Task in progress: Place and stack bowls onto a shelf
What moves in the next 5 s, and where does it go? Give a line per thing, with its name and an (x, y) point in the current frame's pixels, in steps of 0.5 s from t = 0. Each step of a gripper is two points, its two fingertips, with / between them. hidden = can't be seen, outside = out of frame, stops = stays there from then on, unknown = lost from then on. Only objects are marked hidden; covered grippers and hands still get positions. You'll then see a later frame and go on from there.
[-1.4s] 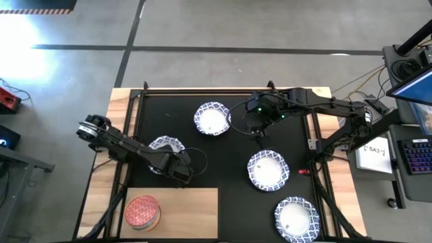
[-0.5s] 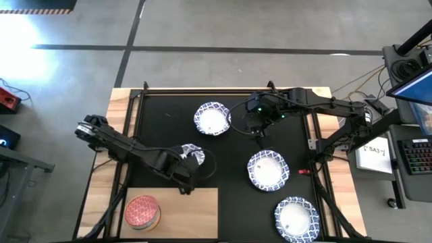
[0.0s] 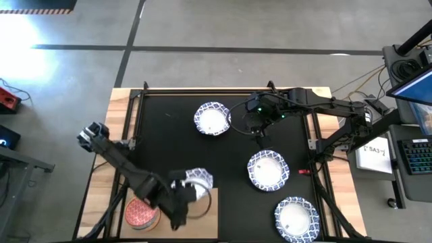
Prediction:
blue and white patterned bowl: (192, 186) (193, 193) (193, 199) (194, 205) (191, 207) (188, 209) stops
left gripper: (182, 185)/(178, 190) (182, 192)/(179, 197) (183, 200)/(180, 204) (184, 207)/(180, 211) (184, 204)/(177, 211) (184, 202)/(174, 210) (181, 170)/(181, 182) (189, 139)/(192, 151) (201, 141)/(201, 153) (210, 146)/(206, 158) (212, 148)/(207, 160)
right gripper: (248, 134)/(257, 140) (248, 134)/(257, 140) (248, 134)/(257, 140) (248, 134)/(257, 140) (248, 134)/(257, 140) (248, 134)/(257, 140) (248, 134)/(257, 140) (248, 134)/(257, 140) (238, 124)/(244, 135) (229, 115)/(233, 132) (227, 115)/(232, 132)

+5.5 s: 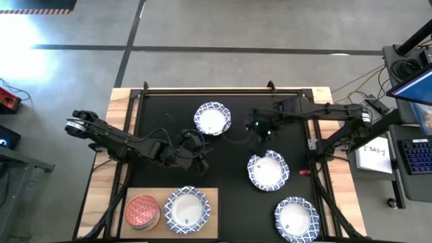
blue and white patterned bowl: (268, 170) (268, 170) (268, 170) (268, 170) (268, 170) (269, 169) (265, 170) (253, 171) (241, 172) (237, 173) (237, 173)
left gripper: (213, 148)/(207, 160) (210, 155)/(205, 168) (208, 161)/(205, 171) (205, 166)/(206, 174) (205, 168)/(206, 175) (205, 168)/(206, 175) (204, 169)/(206, 176) (204, 171)/(204, 180) (204, 169)/(204, 180) (208, 168)/(209, 182) (230, 175)/(225, 186)
right gripper: (242, 128)/(247, 144) (248, 151)/(252, 166) (249, 158)/(256, 169) (251, 165)/(260, 173) (255, 171)/(264, 173) (259, 177)/(264, 171) (259, 176)/(263, 171) (255, 175)/(258, 170) (250, 174)/(252, 169) stops

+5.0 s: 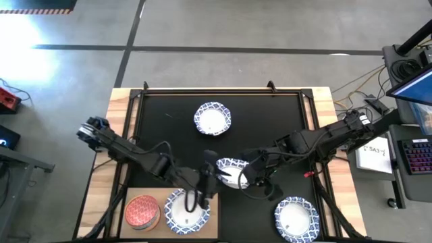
blue and white patterned bowl: (187, 210) (187, 210) (187, 210) (187, 210) (187, 210) (187, 210) (186, 214) (186, 220) stops
blue and white patterned bowl: (237, 173) (240, 176) (240, 174) (236, 162) (233, 157) (207, 158) (196, 163) (190, 170) (188, 168) stops
left gripper: (230, 175)/(225, 186) (232, 175)/(229, 184) (230, 173)/(229, 178) (226, 164)/(225, 169) (224, 157)/(223, 161) (200, 162)/(200, 166) (187, 176)/(189, 180) (179, 191)/(181, 195) (174, 188)/(175, 194) (168, 165)/(166, 178) (169, 157)/(163, 170)
right gripper: (248, 175)/(249, 169) (250, 176)/(251, 171) (250, 176)/(250, 169) (248, 169)/(246, 156) (256, 157)/(251, 143) (260, 155)/(254, 140) stops

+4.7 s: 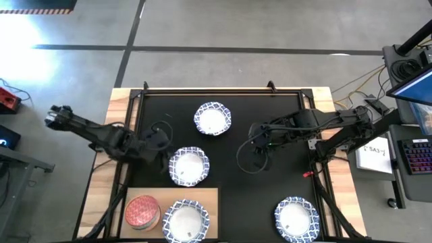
blue and white patterned bowl: (189, 166) (189, 166) (189, 166) (189, 166) (190, 166) (191, 164) (191, 163) (184, 184) (182, 206) (183, 217) (184, 222)
left gripper: (166, 157)/(162, 171) (171, 158)/(164, 169) (175, 159)/(166, 167) (179, 161)/(169, 165) (177, 161)/(171, 163) (177, 157)/(173, 159) (176, 154)/(172, 156) (170, 172)/(166, 175) (169, 193)/(165, 195) (171, 203)/(167, 205) (172, 208)/(168, 210)

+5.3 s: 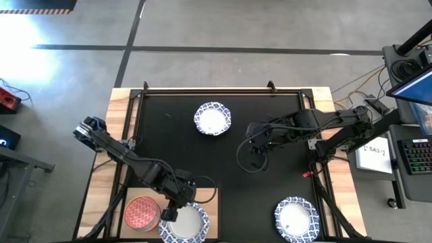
blue and white patterned bowl: (186, 222) (186, 222) (186, 222) (186, 222) (186, 222) (186, 219) (187, 212) stops
blue and white patterned bowl: (184, 223) (186, 223) (186, 223) (186, 223) (186, 223) (186, 219) (187, 211) stops
left gripper: (173, 209)/(169, 212) (177, 207)/(168, 213) (179, 213)/(169, 219) (183, 213)/(172, 219) (184, 211)/(173, 216) (184, 202)/(175, 206) (185, 196)/(178, 199) (186, 197)/(178, 201) (184, 180)/(179, 188) (186, 163)/(184, 173) (190, 157)/(189, 169)
right gripper: (257, 154)/(250, 140) (257, 154)/(250, 140) (257, 154)/(250, 140) (257, 154)/(250, 140) (257, 154)/(250, 140) (257, 154)/(250, 140) (257, 154)/(250, 140) (257, 154)/(250, 140) (256, 154)/(249, 140) (252, 154)/(245, 140) (240, 158)/(234, 144)

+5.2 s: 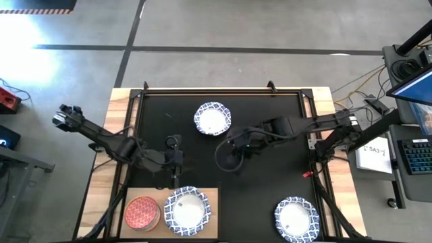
blue and white patterned bowl: (297, 219) (297, 219) (297, 219) (297, 219) (296, 218) (294, 216) (289, 215) (281, 213) (261, 180) (241, 147) (225, 121)
left gripper: (191, 157)/(190, 169) (194, 159)/(194, 165) (192, 161)/(192, 168) (197, 163)/(197, 170) (200, 163)/(199, 170) (202, 163)/(201, 170) (203, 163)/(203, 170) (204, 163)/(203, 170) (200, 149)/(203, 158) (197, 134)/(203, 145) (194, 122)/(203, 135)
right gripper: (234, 160)/(228, 146) (256, 181)/(249, 169) (272, 204)/(278, 194) (278, 206)/(287, 203) (280, 203)/(288, 204) (281, 200)/(287, 202) (281, 196)/(285, 199) (279, 191)/(283, 194) (267, 167)/(269, 168) (254, 143)/(255, 141) (244, 124)/(244, 119)

